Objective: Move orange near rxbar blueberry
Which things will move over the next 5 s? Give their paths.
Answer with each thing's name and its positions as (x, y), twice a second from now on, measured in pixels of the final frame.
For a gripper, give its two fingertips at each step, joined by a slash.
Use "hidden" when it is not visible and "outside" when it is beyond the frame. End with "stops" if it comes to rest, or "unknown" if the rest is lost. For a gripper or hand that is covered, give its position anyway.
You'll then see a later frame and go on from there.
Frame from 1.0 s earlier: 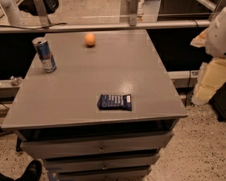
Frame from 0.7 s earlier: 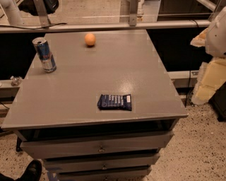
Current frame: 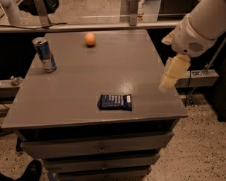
orange: (90, 39) (90, 39) (90, 39) (90, 39) (90, 39) (90, 39) (90, 39) (90, 39) (90, 39) (93, 36) (95, 35)
robot gripper: (162, 89)/(162, 41) (140, 77)/(146, 36) (121, 66)/(132, 30) (117, 65)/(130, 29) (107, 62)/(121, 29) (99, 56)/(115, 29) (91, 51)/(109, 29) (87, 47)/(106, 30) (84, 43)/(102, 30) (88, 40)/(96, 33) (90, 39)/(98, 32)

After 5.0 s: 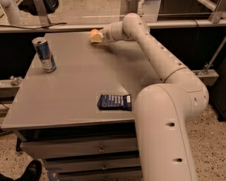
orange: (95, 35) (101, 37) (108, 40) (116, 46) (125, 53) (132, 62) (137, 74) (138, 85) (136, 93) (134, 94) (133, 95)
robot gripper: (90, 39)/(98, 32) (96, 42)/(104, 34) (102, 45)/(110, 36) (111, 52)/(119, 41) (120, 60)/(128, 47) (127, 70)/(134, 56) (131, 82)/(138, 67) (133, 94)/(139, 77) (131, 102)/(136, 84) (130, 103)/(135, 85) (130, 104)/(135, 86)

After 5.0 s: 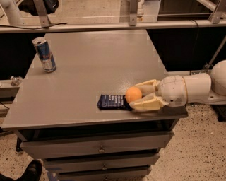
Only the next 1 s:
orange: (133, 95) (141, 100) (143, 101)
robot gripper: (130, 104)/(135, 86) (138, 122)/(139, 76) (141, 119)/(142, 73)

